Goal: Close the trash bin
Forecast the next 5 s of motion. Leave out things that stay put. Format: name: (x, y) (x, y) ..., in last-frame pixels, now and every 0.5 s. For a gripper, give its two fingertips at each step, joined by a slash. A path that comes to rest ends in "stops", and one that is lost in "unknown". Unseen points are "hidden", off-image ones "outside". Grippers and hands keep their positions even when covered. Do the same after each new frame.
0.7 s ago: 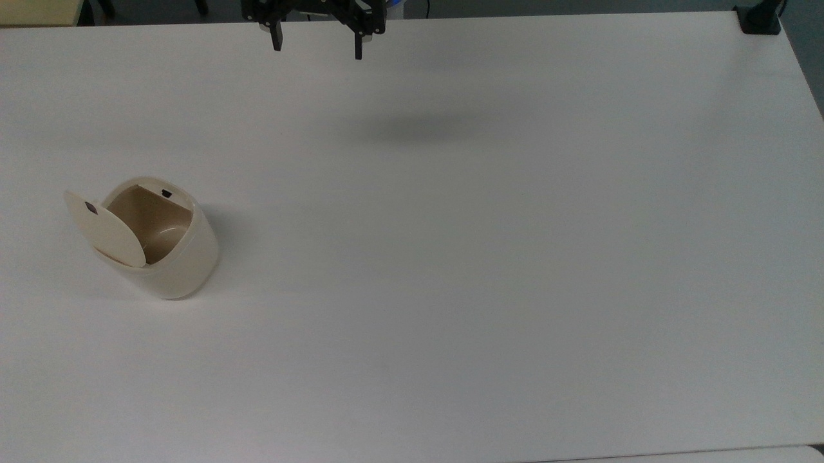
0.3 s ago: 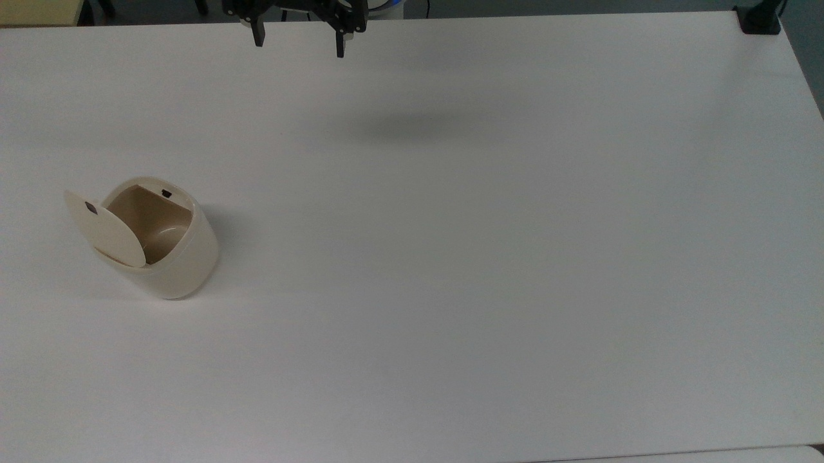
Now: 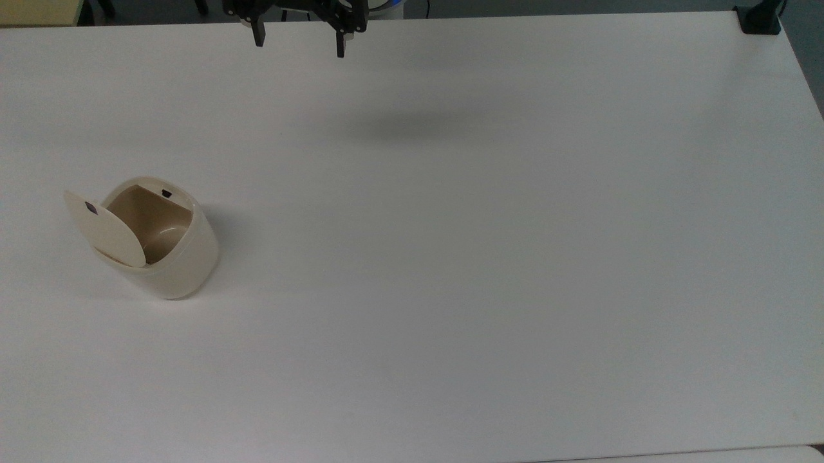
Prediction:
beige trash bin lid: (107, 232) (107, 232) (107, 232) (107, 232) (107, 232) (107, 232) (107, 232) (107, 232) (117, 228) (134, 223) (141, 222)
gripper: (263, 42)/(337, 52) (262, 42)/(336, 51) (265, 45)/(334, 52) (296, 55)/(303, 55) (279, 65)/(280, 65) (172, 131)/(173, 131) (80, 185)/(81, 185) (71, 216)/(72, 216) (87, 225)/(88, 226) (134, 206)/(135, 206) (150, 206)/(151, 206)

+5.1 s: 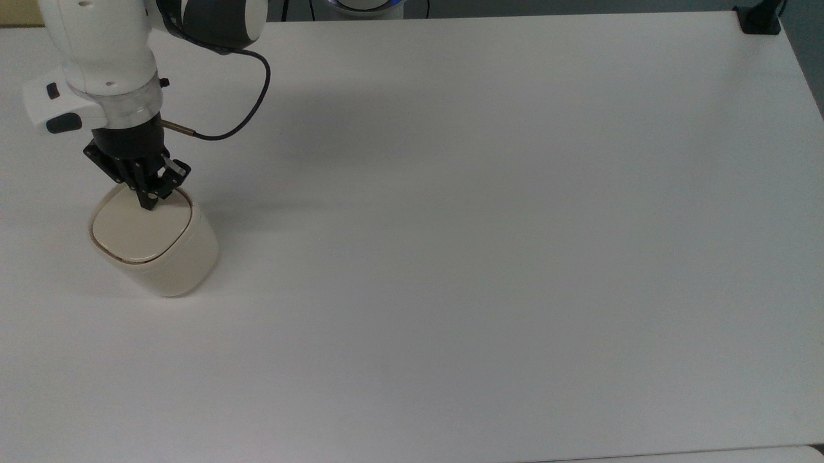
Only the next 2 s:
gripper: (150, 206)/(151, 206) (207, 191)/(208, 191) (313, 104)/(315, 104) (319, 54)/(343, 56) (293, 46)/(365, 52)

